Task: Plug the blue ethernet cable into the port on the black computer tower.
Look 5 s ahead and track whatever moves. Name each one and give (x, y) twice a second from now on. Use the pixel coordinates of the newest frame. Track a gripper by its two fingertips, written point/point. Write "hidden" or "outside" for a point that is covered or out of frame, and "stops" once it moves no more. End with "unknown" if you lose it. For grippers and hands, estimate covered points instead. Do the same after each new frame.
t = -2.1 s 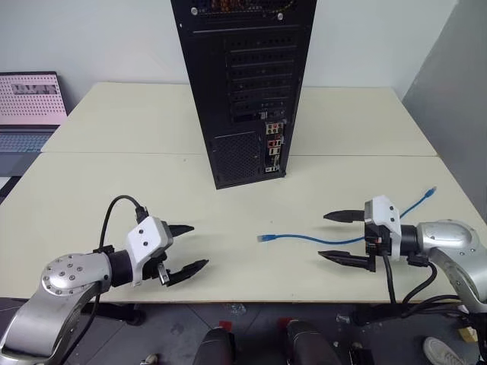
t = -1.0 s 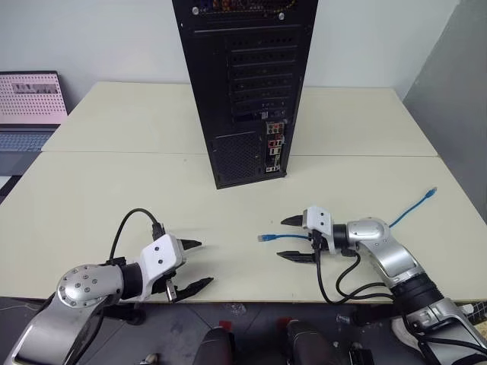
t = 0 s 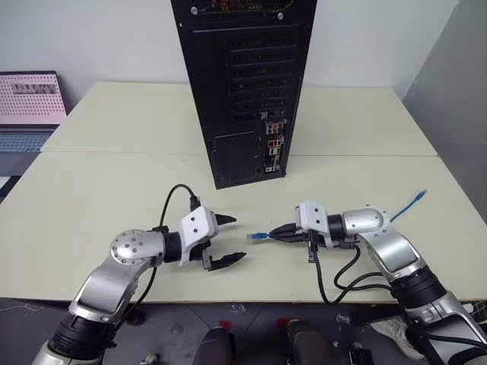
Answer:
blue ethernet cable: (341, 233) (339, 233) (339, 233) (341, 230) (341, 228) (340, 227) (339, 227) (339, 223) (340, 211) (338, 210) (336, 209)
left gripper: (237, 220)/(247, 253) (250, 224)/(253, 243) (252, 235)/(252, 242) (252, 226)/(252, 233) (256, 217)/(255, 224) (258, 210)/(256, 216) (256, 206)/(256, 213) (245, 196)/(251, 209) (211, 164)/(231, 185) (213, 161)/(236, 181) (215, 158)/(239, 177)
right gripper: (269, 233)/(269, 237) (266, 236)/(266, 240) (266, 235)/(266, 239) (273, 224)/(275, 246) (269, 208)/(263, 226) (264, 209)/(260, 221) (260, 207)/(259, 213) (265, 195)/(263, 200) (282, 161)/(279, 166) (282, 156)/(278, 159) (282, 151)/(278, 153)

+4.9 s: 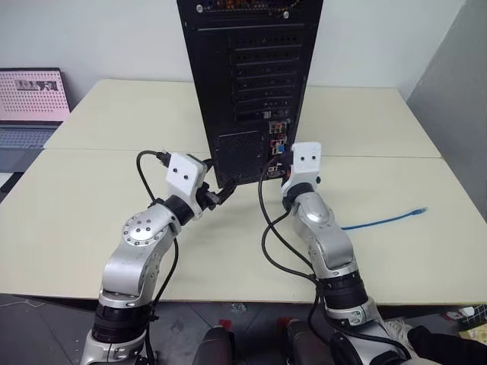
left gripper: (215, 159)/(239, 177) (214, 157)/(239, 176) (213, 155)/(238, 175) (214, 156)/(238, 176) (214, 156)/(238, 176) (214, 156)/(238, 176) (214, 156)/(239, 176) (213, 156)/(239, 176) (213, 157)/(238, 176) (212, 157)/(237, 176) (205, 168)/(225, 186)
right gripper: (282, 151)/(278, 154) (282, 151)/(277, 153) (275, 152)/(271, 154) (277, 150)/(273, 152) (279, 148)/(275, 151) (279, 150)/(275, 153) (279, 148)/(275, 151) (276, 147)/(272, 150) (273, 147)/(269, 150) (273, 147)/(267, 151) (298, 151)/(269, 167)

